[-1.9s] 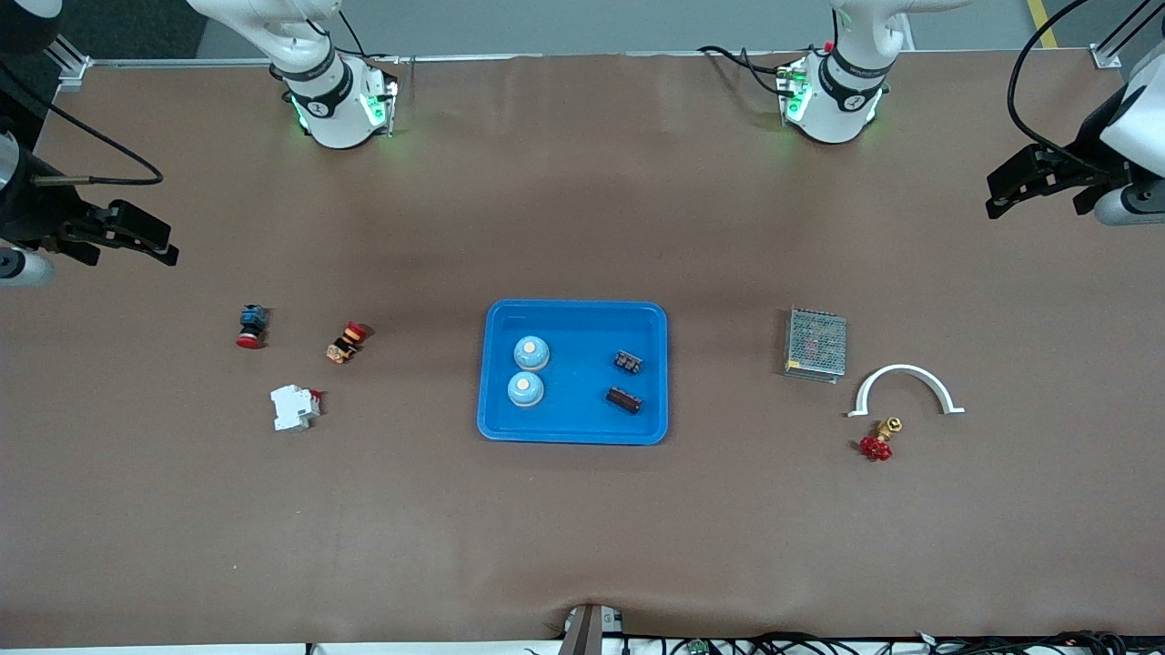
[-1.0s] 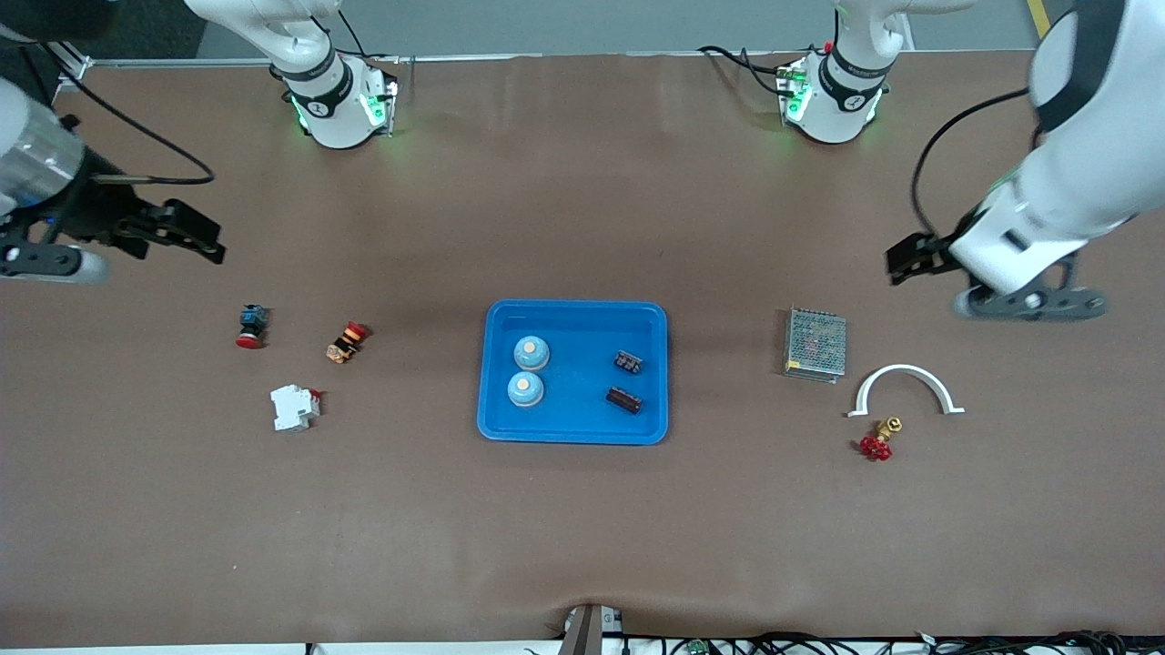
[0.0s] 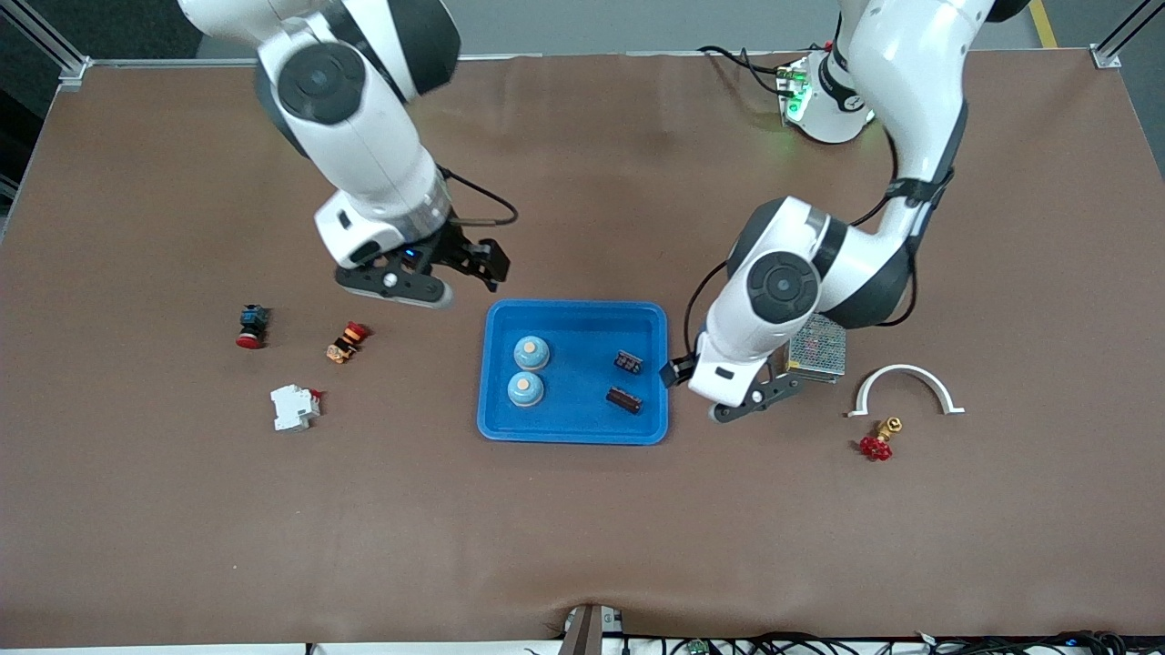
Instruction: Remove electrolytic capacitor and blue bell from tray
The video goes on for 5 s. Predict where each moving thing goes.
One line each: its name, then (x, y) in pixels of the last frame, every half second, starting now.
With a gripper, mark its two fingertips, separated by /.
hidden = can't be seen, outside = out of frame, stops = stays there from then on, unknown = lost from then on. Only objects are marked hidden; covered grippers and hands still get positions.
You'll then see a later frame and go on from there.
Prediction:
robot's left gripper: (677, 379)/(727, 358) (631, 410)/(667, 384) (608, 407)/(634, 384) (611, 405)/(632, 387) (613, 406)/(624, 397) (635, 400)/(647, 390) (691, 410)/(703, 398) (782, 411)/(795, 400) (888, 416)/(902, 405) (944, 420)/(958, 411) (936, 430)/(950, 422)
robot's right gripper: (430, 275)/(491, 285) (503, 310)/(559, 315) (500, 335)/(553, 335) (501, 347)/(552, 345) (505, 356)/(554, 350) (505, 357)/(552, 350) (507, 355)/(553, 347) (511, 355)/(556, 347) stops

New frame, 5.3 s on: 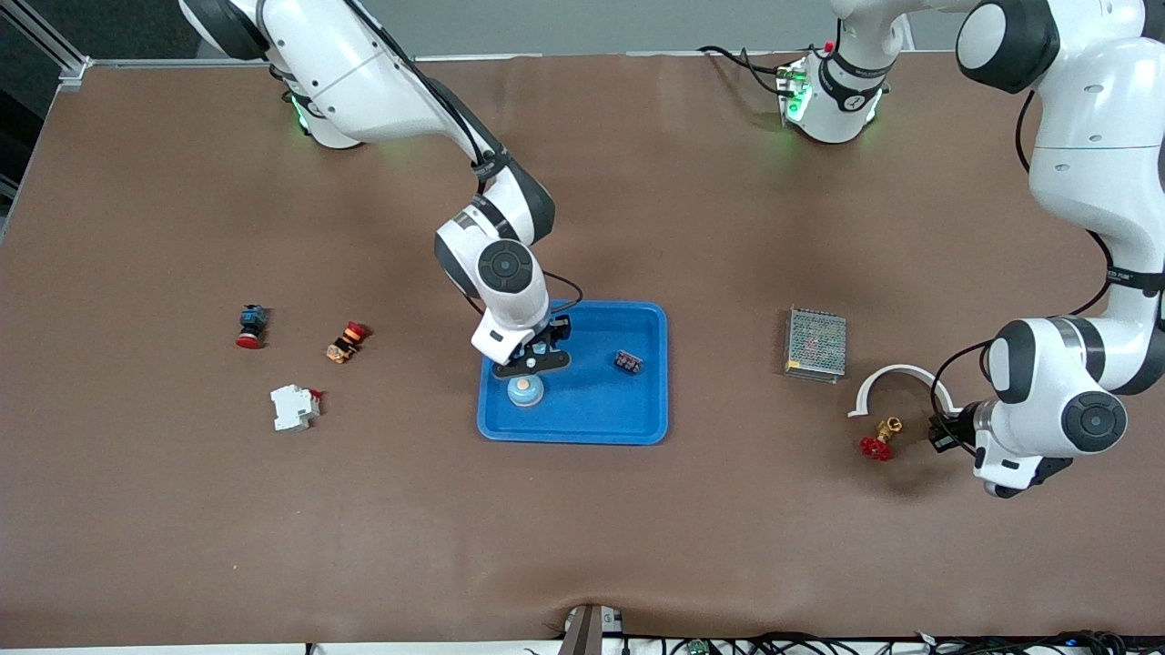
blue bell: hidden (484, 331) (368, 354) (265, 380) (249, 404) (234, 428) stops
robot's left gripper: (937, 431)/(952, 423) (929, 442)/(965, 422) (951, 458)/(995, 432) (984, 458)/(1035, 434) (1023, 448)/(1081, 423) (1049, 415)/(1116, 393) (1080, 342)/(1156, 323) (1063, 288)/(1146, 274) (1037, 251)/(1118, 239) (1025, 235)/(1106, 226) (1003, 227)/(1081, 221)
robot's right gripper: (518, 349)/(550, 343) (478, 328)/(514, 318) (353, 353)/(389, 332) (252, 393)/(283, 364) (211, 431)/(236, 400) (213, 445)/(235, 414) (216, 450)/(235, 419) (218, 449)/(237, 418) (222, 449)/(240, 418) (221, 453)/(243, 416) (210, 462)/(238, 417)

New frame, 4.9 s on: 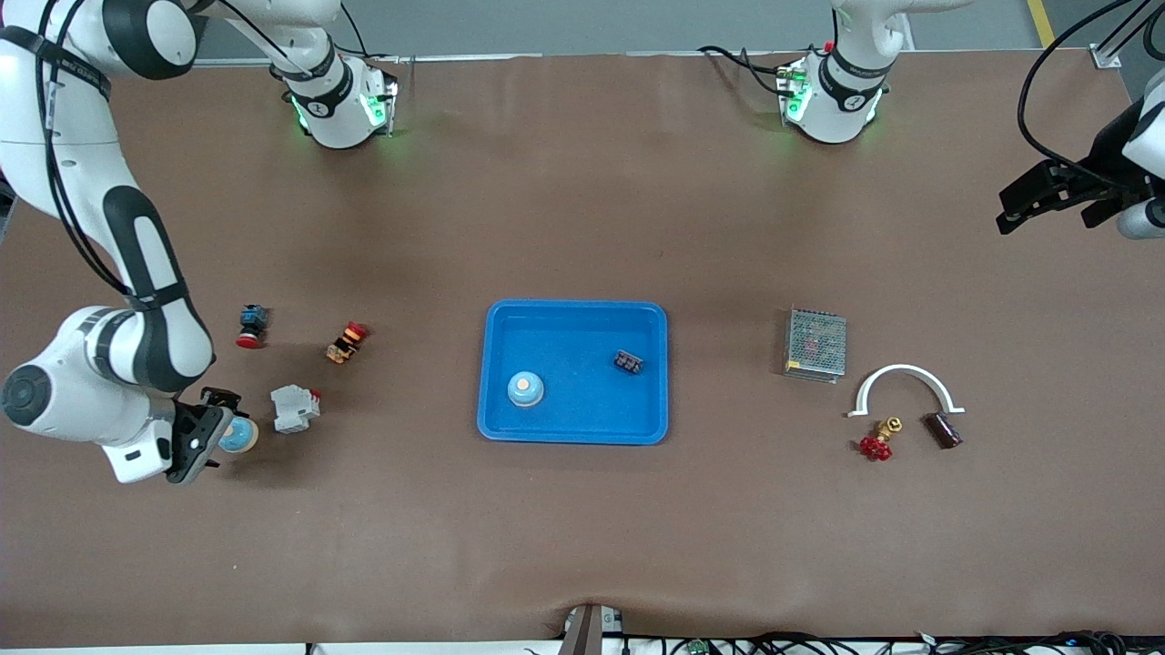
robot's left gripper: (1004, 228)/(1082, 222) (1001, 227)/(1078, 221) (1009, 224)/(1088, 218) (1022, 211)/(1103, 205) (1018, 212)/(1098, 205) (1008, 225)/(1087, 219) (1011, 224)/(1090, 218) (1011, 224)/(1090, 218) (1005, 225)/(1084, 219) stops
robot's right gripper: (214, 462)/(241, 417) (216, 450)/(252, 407) (281, 402)/(334, 377) (401, 373)/(458, 374) (467, 384)/(519, 391) (498, 386)/(547, 390) (488, 395)/(537, 396) (495, 397)/(543, 397) (501, 397)/(548, 396) (499, 394)/(545, 393) (506, 396)/(538, 395)

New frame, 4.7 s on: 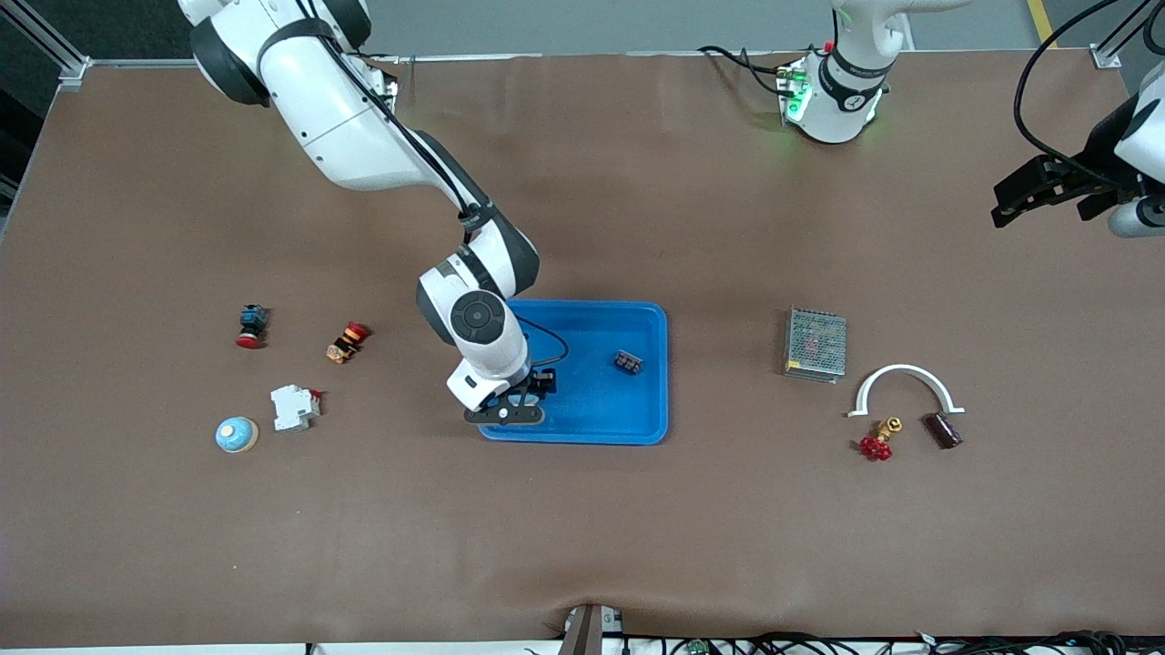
blue bell: (526, 389) hidden hidden hidden (492, 312) (370, 321) (264, 348) (265, 348) (271, 348) stops
robot's right gripper: (502, 394)/(542, 393) (506, 396)/(538, 395) (522, 385)/(555, 383) (516, 363)/(551, 361) (470, 303)/(511, 296) (347, 322)/(388, 304) (246, 354)/(282, 329) (234, 371)/(264, 345) (260, 359)/(288, 336) stops

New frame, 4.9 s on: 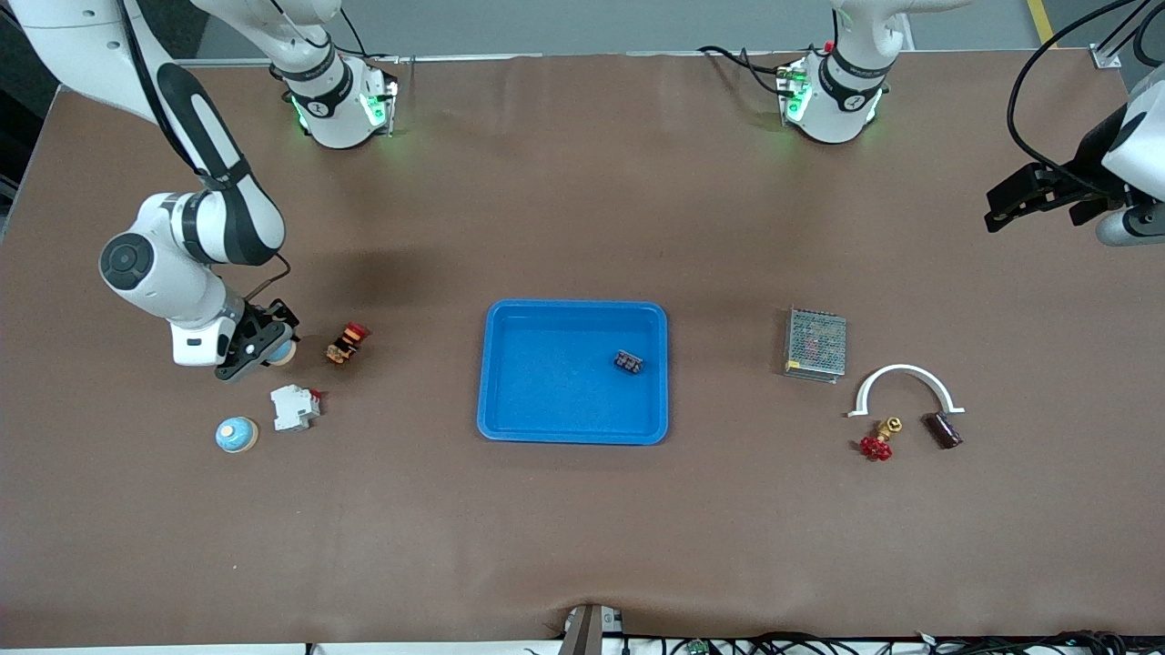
robot's left gripper: (992, 225)/(1069, 219) (992, 225)/(1069, 219) (991, 226)/(1069, 220) (993, 228)/(1071, 221) (991, 227)/(1068, 221) (990, 227)/(1068, 221) (988, 227)/(1066, 221) (982, 226)/(1061, 221) (983, 226)/(1061, 221) (967, 235)/(1044, 230) (825, 306)/(889, 293)
robot's right gripper: (265, 361)/(292, 339) (277, 364)/(303, 342) (280, 365)/(306, 343) (281, 366)/(307, 344) (282, 365)/(307, 344) (275, 369)/(310, 339) (273, 372)/(310, 340) (288, 374)/(330, 348) (296, 351)/(345, 330) (303, 294)/(364, 282) (249, 220)/(321, 208)

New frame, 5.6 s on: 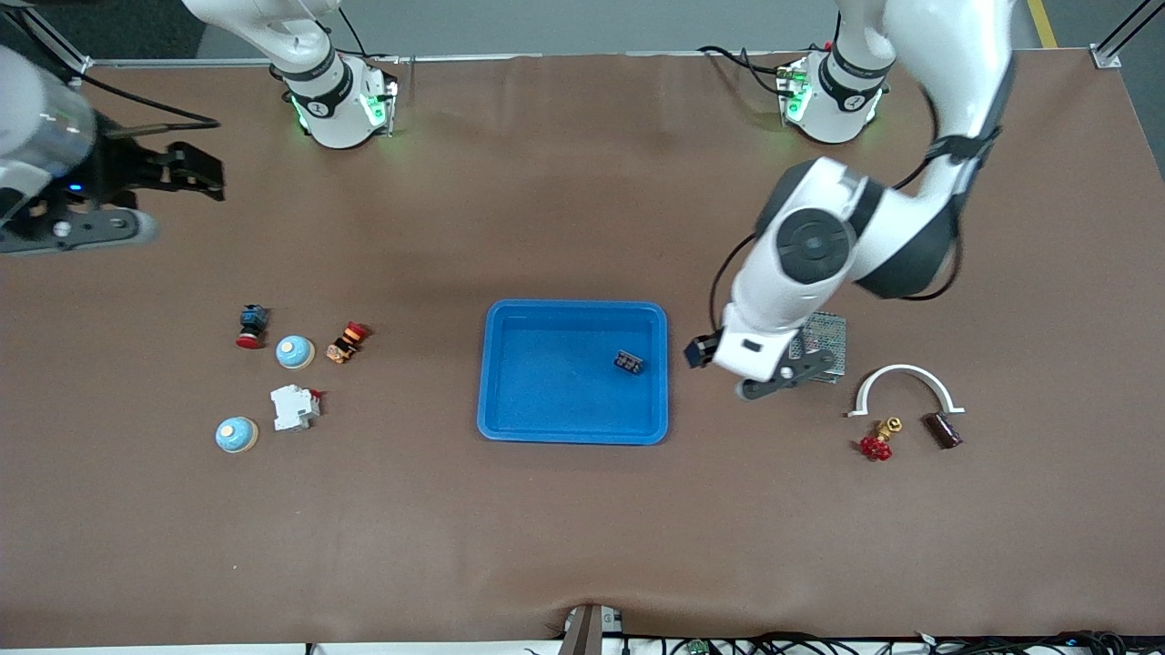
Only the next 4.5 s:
small black capacitor: (628, 362) hidden hidden hidden hidden hidden hidden hidden hidden (886, 337)
robot's left gripper: (701, 361)/(753, 340) (634, 374)/(675, 348) (618, 376)/(648, 353) (620, 366)/(633, 355) (645, 387)/(658, 374) (744, 362)/(758, 348) (837, 328)/(852, 315) (884, 326)/(898, 314) (890, 337)/(903, 326) (887, 359)/(921, 332)
robot's right gripper: (139, 203)/(218, 193) (32, 225)/(116, 222) (27, 283)/(108, 281) (81, 275)/(152, 275) (104, 258)/(175, 256) (96, 259)/(168, 258) stops

